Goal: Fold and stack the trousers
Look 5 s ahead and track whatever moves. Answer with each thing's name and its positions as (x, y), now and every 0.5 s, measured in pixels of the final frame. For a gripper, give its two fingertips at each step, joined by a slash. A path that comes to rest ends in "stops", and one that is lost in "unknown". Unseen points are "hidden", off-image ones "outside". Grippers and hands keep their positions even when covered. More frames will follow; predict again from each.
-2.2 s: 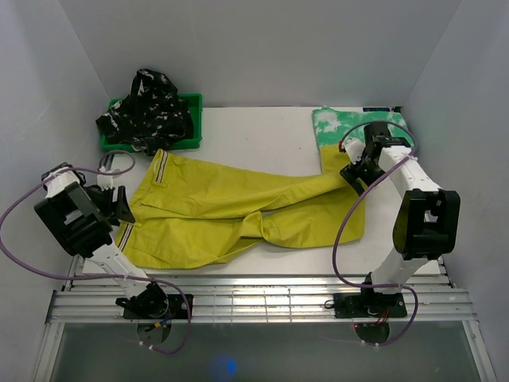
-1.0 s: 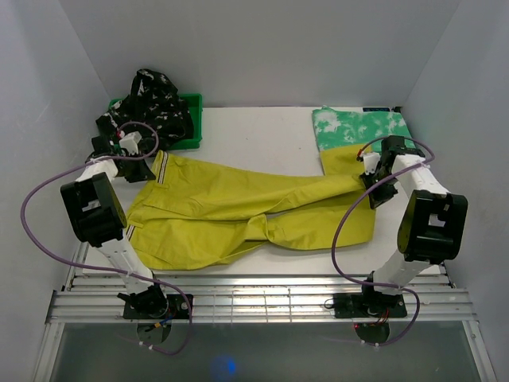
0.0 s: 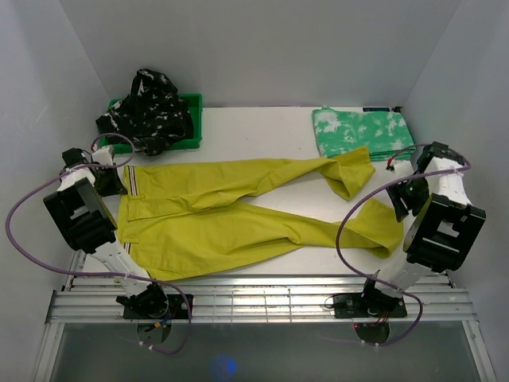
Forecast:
robot's left gripper: (126, 192)/(126, 192) (125, 188)/(125, 188) (129, 188)/(129, 188) (129, 188)/(129, 188) (128, 189)/(128, 189) (113, 193)/(113, 193) (112, 188)/(112, 188) (110, 186)/(119, 184) (126, 207)/(134, 206) (131, 219)/(139, 218) (131, 221)/(132, 220)
robot's right gripper: (399, 221)/(412, 216) (370, 157)/(382, 153) (346, 158)/(354, 147) (353, 161)/(356, 154) (380, 154)/(380, 154) (427, 173)/(427, 173) (423, 169)/(423, 169) (405, 189)/(425, 178) (380, 243)/(390, 228) (377, 262)/(377, 240) (370, 199)/(370, 199)

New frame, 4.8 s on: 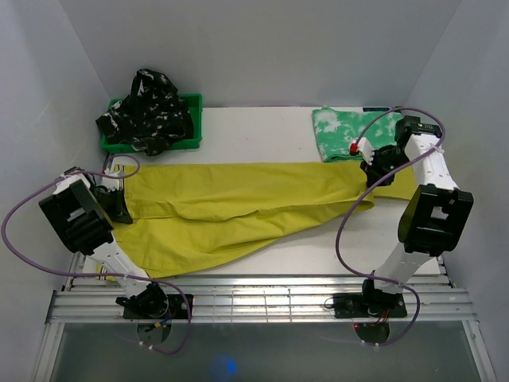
yellow trousers: (227, 208) (225, 207) (224, 207) (224, 207) (224, 207) (224, 207) (224, 207) (229, 207) (247, 214) (254, 215) (254, 215)
robot's left gripper: (131, 221)/(132, 221) (130, 220)/(130, 220) (130, 219)/(130, 219) (130, 218)/(130, 218) (130, 218)/(130, 218) (130, 218)/(132, 217) (129, 218)/(130, 218) (129, 219)/(129, 219) (122, 212)/(122, 212) (119, 210)/(119, 210) (116, 213)/(128, 212)
robot's right gripper: (367, 186)/(367, 186) (338, 174)/(338, 174) (332, 166)/(343, 159) (335, 200)/(341, 193) (322, 199)/(327, 189) (321, 206)/(325, 194) (329, 193)/(329, 193) (387, 182)/(387, 182) (420, 232)/(420, 232) (420, 241)/(420, 241) (419, 226)/(431, 221)

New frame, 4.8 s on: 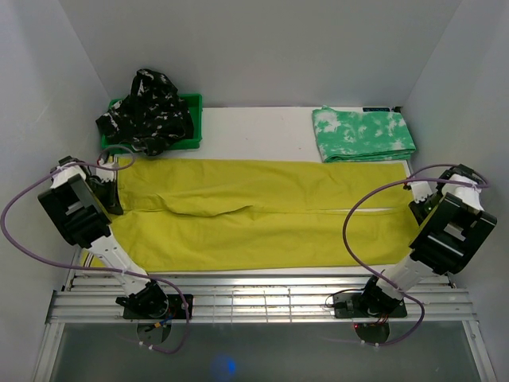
yellow trousers: (254, 215) (254, 215) (255, 219) (257, 228) (259, 236) (259, 236) (259, 236) (259, 236) (259, 234) (259, 228) (259, 243)
robot's left gripper: (120, 213)/(122, 213) (117, 204)/(127, 204) (143, 199)/(151, 199) (148, 225)/(151, 226) (119, 165)/(139, 173) (124, 166)/(143, 170) (121, 159)/(138, 162) (120, 160)/(128, 164) (124, 177)/(129, 185) (126, 179)/(126, 179) (117, 164)/(117, 164)
robot's right gripper: (423, 237)/(427, 235) (396, 201)/(405, 196) (361, 194)/(365, 191) (376, 214)/(380, 211) (392, 180)/(405, 165) (393, 184)/(403, 172) (395, 184)/(395, 184) (394, 193)/(394, 193) (394, 191)/(394, 191) (397, 186)/(397, 186) (407, 174)/(407, 174)

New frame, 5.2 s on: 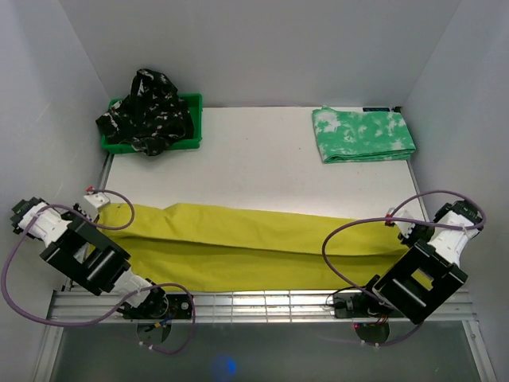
yellow trousers: (259, 250) (258, 242) (256, 211) (256, 211) (256, 217) stops
robot's left gripper: (98, 232)/(98, 232) (118, 240)/(118, 240) (120, 196)/(120, 196) (108, 190)/(108, 190) (112, 230)/(118, 233) (94, 204)/(112, 207) (116, 224)/(130, 218) (120, 229)/(133, 218) (118, 231)/(130, 218) (114, 235)/(125, 222) (107, 239)/(119, 226)
robot's right gripper: (414, 253)/(414, 253) (413, 251)/(413, 251) (405, 211)/(405, 211) (424, 210)/(424, 210) (415, 238)/(415, 238) (405, 208)/(415, 190) (317, 204)/(318, 191) (273, 236)/(272, 226) (264, 241)/(264, 233) (264, 231)/(264, 231) (263, 230)/(263, 230)

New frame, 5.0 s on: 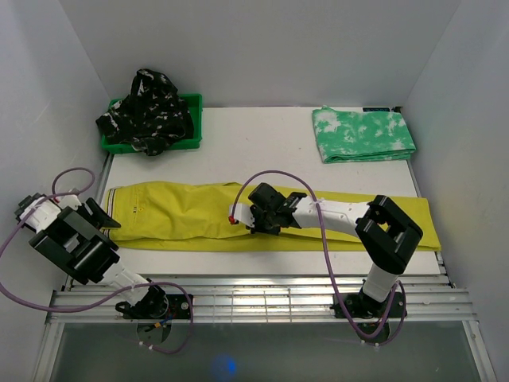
robot's left gripper: (107, 238)/(120, 225) (110, 242)/(121, 230) (110, 228)/(110, 227) (105, 227)/(106, 226) (108, 252)/(109, 251) (78, 233)/(98, 231) (183, 195)/(192, 205) (242, 219)/(246, 233) (249, 220)/(254, 235) stops
robot's right gripper: (263, 230)/(263, 230) (260, 227)/(260, 227) (261, 226)/(261, 226) (262, 231)/(262, 231) (260, 241)/(260, 241) (276, 241)/(277, 220) (320, 231)/(322, 222) (373, 232)/(377, 223) (393, 237)/(395, 228) (407, 240)/(408, 229) (409, 242)/(410, 230)

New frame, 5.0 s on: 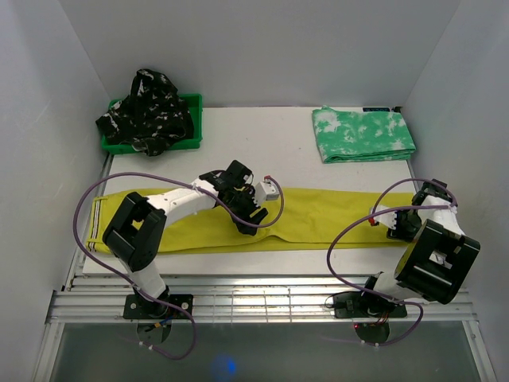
robot's left gripper: (249, 219)/(255, 234) (248, 219)/(255, 234) (251, 220)/(257, 236) (254, 233)/(258, 246) (256, 234)/(256, 236) (256, 235)/(256, 235) (255, 251)/(255, 251) (258, 252)/(258, 252) stops
robot's right gripper: (409, 242)/(409, 230) (409, 241)/(410, 235) (410, 237)/(410, 237) (411, 236)/(411, 236) (412, 234)/(412, 234) (417, 224)/(417, 224) (414, 239)/(414, 239) (416, 238)/(416, 238) (423, 237)/(423, 237) (420, 250)/(420, 250) (421, 246)/(421, 246)

